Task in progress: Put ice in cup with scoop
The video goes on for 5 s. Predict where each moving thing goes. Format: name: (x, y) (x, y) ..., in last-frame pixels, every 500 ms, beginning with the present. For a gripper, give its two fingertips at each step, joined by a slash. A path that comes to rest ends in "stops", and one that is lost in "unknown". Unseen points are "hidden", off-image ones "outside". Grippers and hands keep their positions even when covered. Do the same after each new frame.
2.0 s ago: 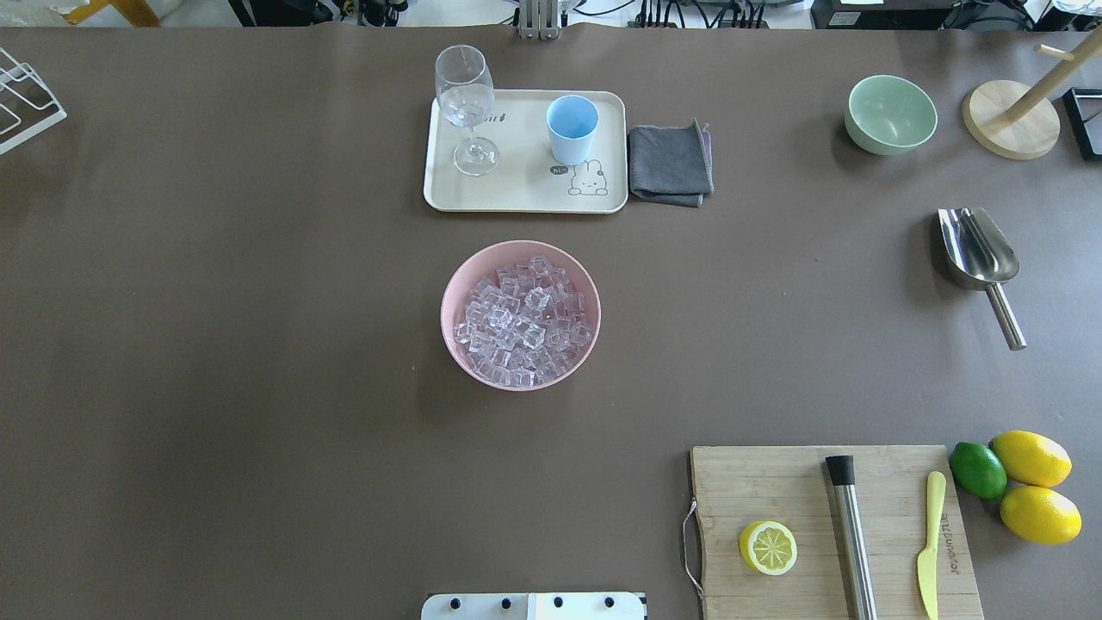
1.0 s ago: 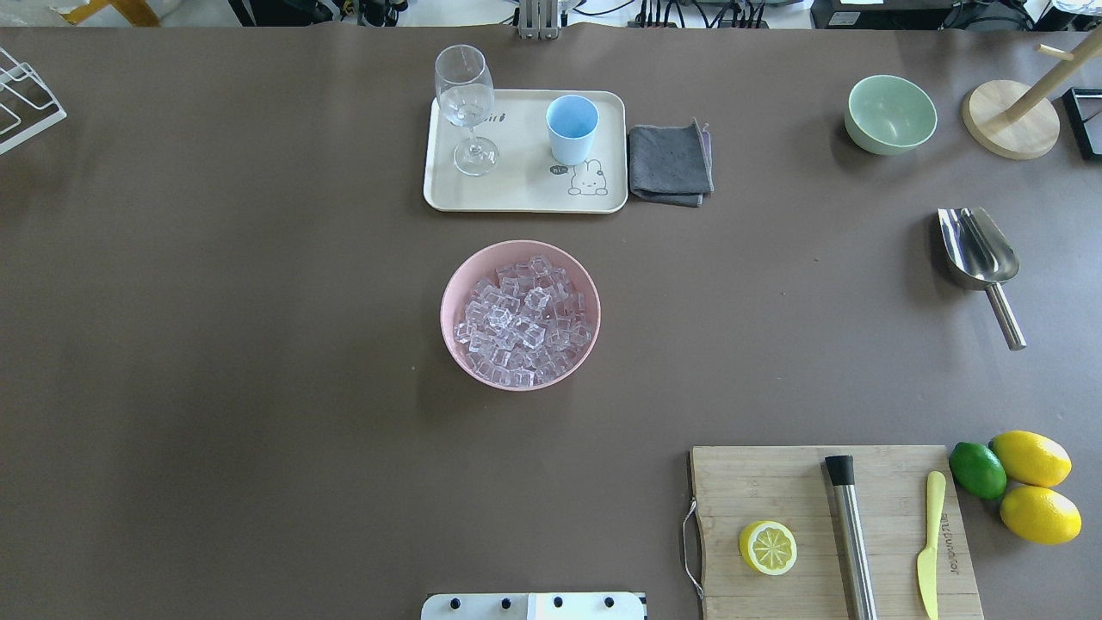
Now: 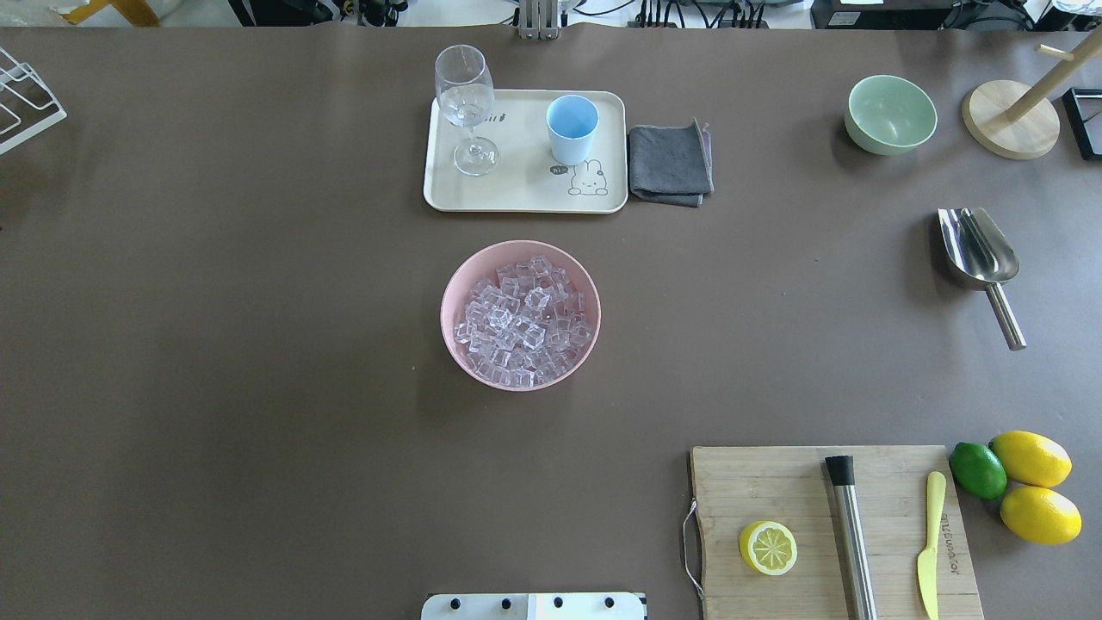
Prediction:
metal scoop: (981, 263) (981, 263) (981, 263) (981, 263) (981, 263) (981, 263) (981, 264) (981, 263) (978, 254) (957, 220) (928, 219)
robot's left gripper: outside/(7, 238) (72, 231)/(104, 272) (196, 250)/(207, 303) (296, 280)/(296, 340) (386, 317)/(380, 382) (435, 334)/(428, 400) (437, 334)/(431, 399) (428, 325)/(426, 389) (427, 324)/(430, 387) (439, 320)/(442, 382) (440, 316)/(444, 378)
robot's right gripper: outside (1060, 283)/outside (1014, 298)/(1079, 306) (994, 315)/(1058, 318) (987, 326)/(1046, 326) (977, 327)/(1025, 327) (985, 332)/(1007, 332) (991, 336)/(1005, 336) (1006, 331)/(1021, 328) (998, 298)/(1012, 292) (993, 291)/(1005, 281)

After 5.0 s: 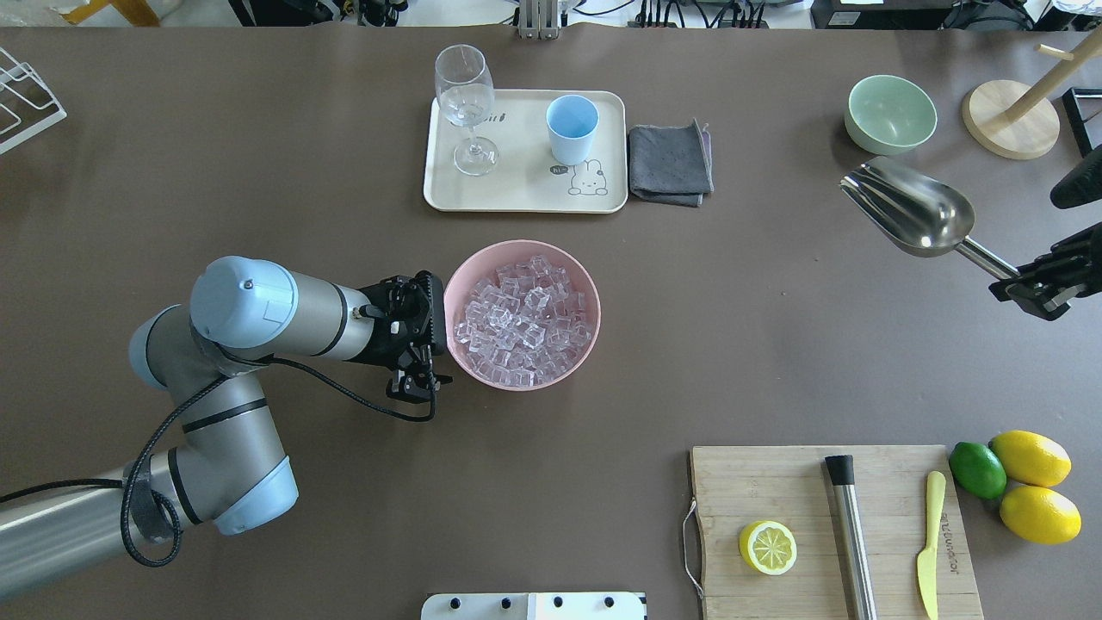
metal scoop: (926, 219) (838, 234) (756, 254) (713, 273) (660, 282) (641, 294) (623, 297) (605, 299) (588, 299) (583, 298) (578, 303)
clear ice cube: (484, 291) (484, 291) (484, 291) (484, 291) (484, 291) (484, 291) hidden hidden hidden (462, 277) (458, 275)
robot's right gripper: (993, 292)/(1004, 281) (927, 276)/(935, 261) (842, 298)/(849, 281) (801, 306)/(806, 290) (743, 306)/(748, 289) (722, 311)/(726, 294) (714, 303)/(715, 284) (693, 298)/(694, 280) (665, 301)/(666, 284) (651, 295)/(652, 278) (651, 297)/(651, 280)

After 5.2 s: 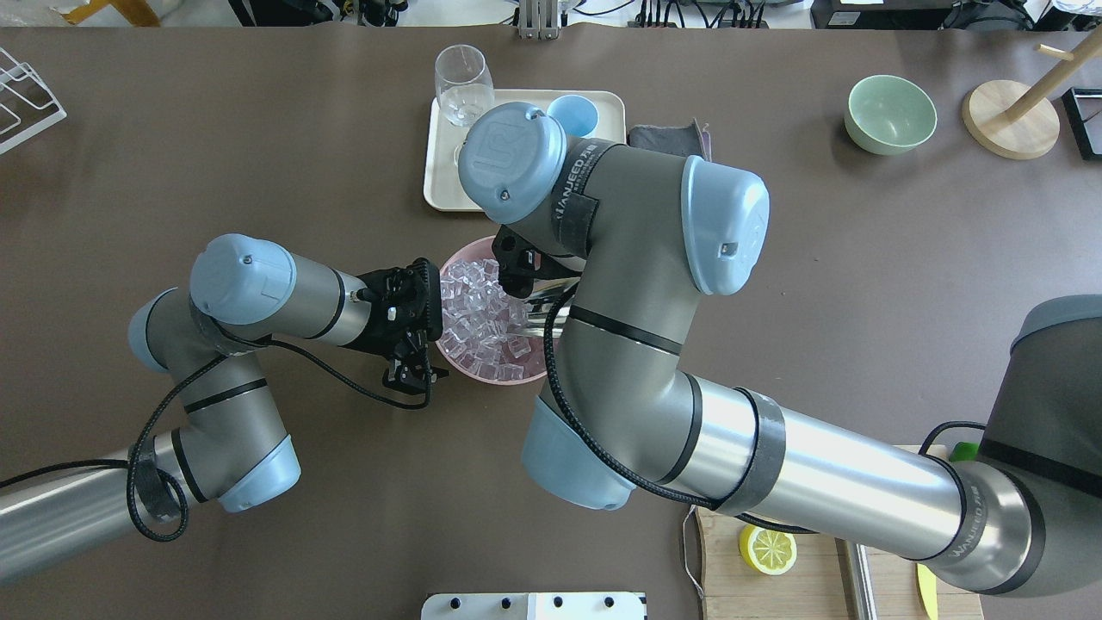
metal scoop: (577, 305) (568, 308) (563, 307) (559, 310) (553, 315) (550, 321) (550, 311) (551, 297) (592, 256) (655, 193) (689, 154)
pink bowl of ice: (510, 310) (511, 308) (513, 308) (511, 312) (505, 318) (503, 323) (501, 322) (499, 319) (498, 319) (489, 320) (487, 322)
small heap of clear ice cubes: (503, 317) (496, 314) (491, 312) (484, 314) (479, 317) (480, 321) (496, 314) (514, 304) (556, 258) (624, 188) (658, 147)
clear ice cube: (448, 338) (447, 336) (446, 335) (441, 338) hidden hidden hidden hidden hidden hidden (396, 374)
clear ice cube: (456, 274) (453, 273) (451, 274) (449, 275) (445, 276) (441, 277) hidden hidden hidden (427, 267) (427, 267)
robot's left gripper: (438, 311)/(441, 372) (436, 309)/(439, 370) (436, 308)/(438, 369) (434, 307)/(436, 367) (433, 305)/(435, 366) (434, 305)/(436, 366) (434, 305)/(436, 366) (434, 305)/(436, 366) (434, 305)/(436, 366) (420, 302)/(421, 362) (388, 292)/(388, 351)
robot's right gripper: (653, 298)/(652, 282) (652, 300)/(651, 284) (652, 307)/(652, 291) (646, 316)/(645, 301) (637, 323)/(636, 307) (635, 332)/(634, 317) (638, 325)/(638, 310) (642, 317)/(642, 302) (679, 290)/(681, 276) (732, 251)/(740, 239) (751, 215)/(761, 205)

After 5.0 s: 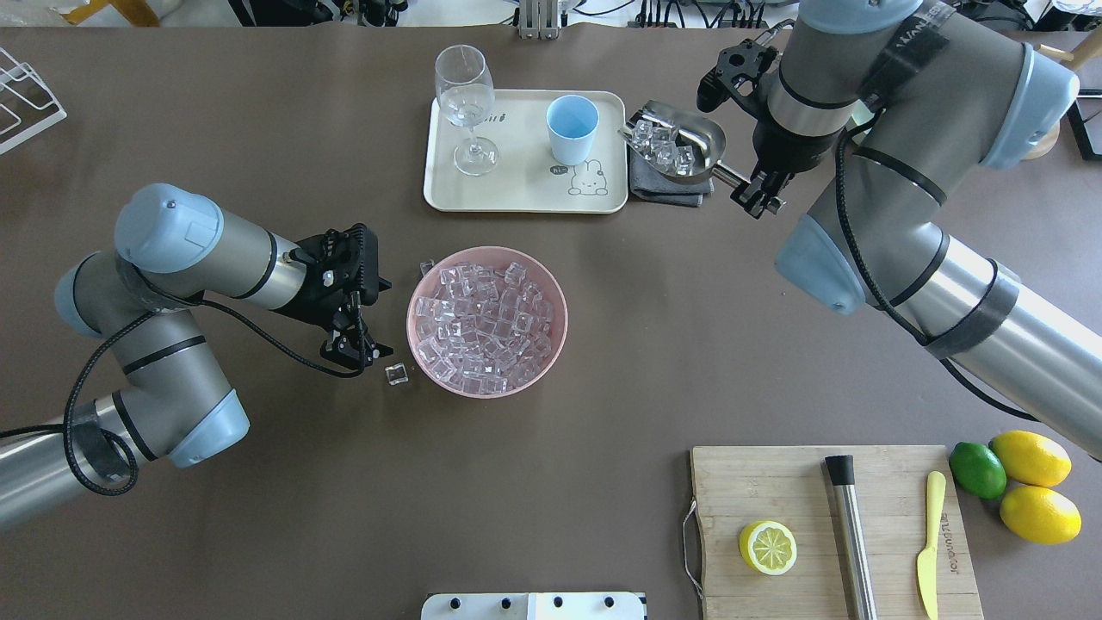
metal scoop: (691, 152) (666, 125) (652, 118) (644, 117) (647, 114) (716, 125) (810, 142) (938, 188) (1007, 235) (1012, 249) (1016, 264)
small heap of clear ice cubes: (659, 145) (637, 121) (621, 118) (602, 117) hidden hidden hidden hidden hidden hidden hidden
robot's left gripper: (387, 292)/(387, 351) (342, 275)/(341, 333) (297, 262)/(301, 319) (250, 252)/(260, 305) (208, 261)/(231, 304) (50, 191)/(95, 216) outside outside outside outside outside
robot's right gripper: (751, 213)/(761, 203) (728, 180)/(739, 170) (723, 162)/(732, 151) (724, 152)/(732, 139) (732, 145)/(740, 133) (753, 149)/(760, 136) (884, 202)/(897, 192) (974, 269)/(990, 264) (1029, 330)/(1045, 330) (1023, 337)/(1038, 338) (1024, 344)/(1039, 344)

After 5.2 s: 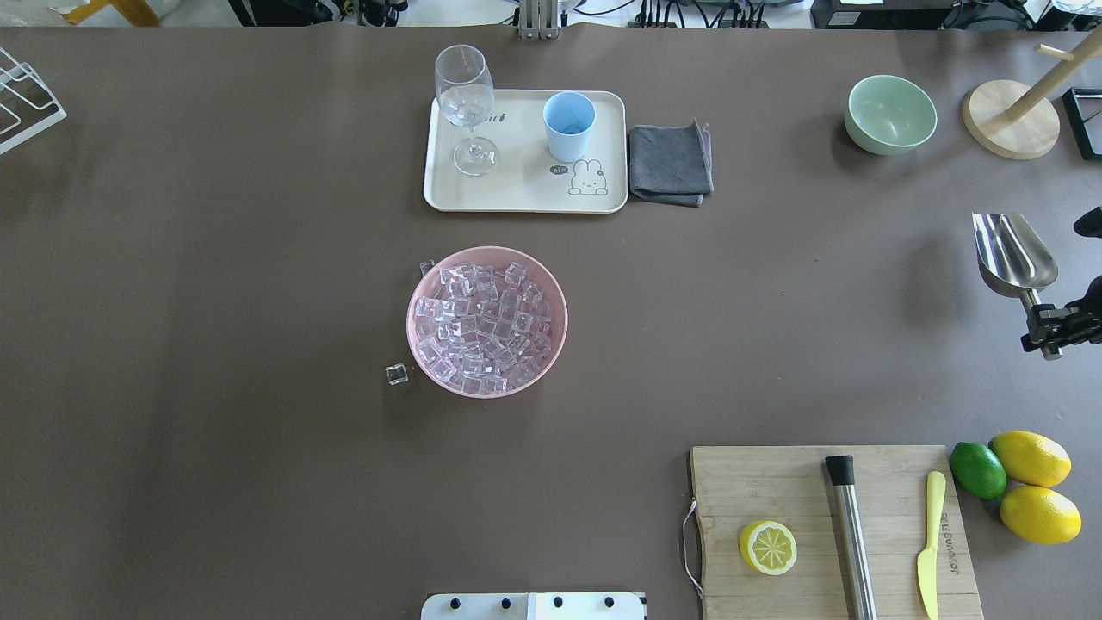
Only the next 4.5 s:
robot's right gripper: (1024, 346)/(1038, 346) (1023, 349)/(1037, 349) (1011, 345)/(1045, 347) (1003, 341)/(1050, 343) (1029, 327)/(1087, 328) outside outside outside stops

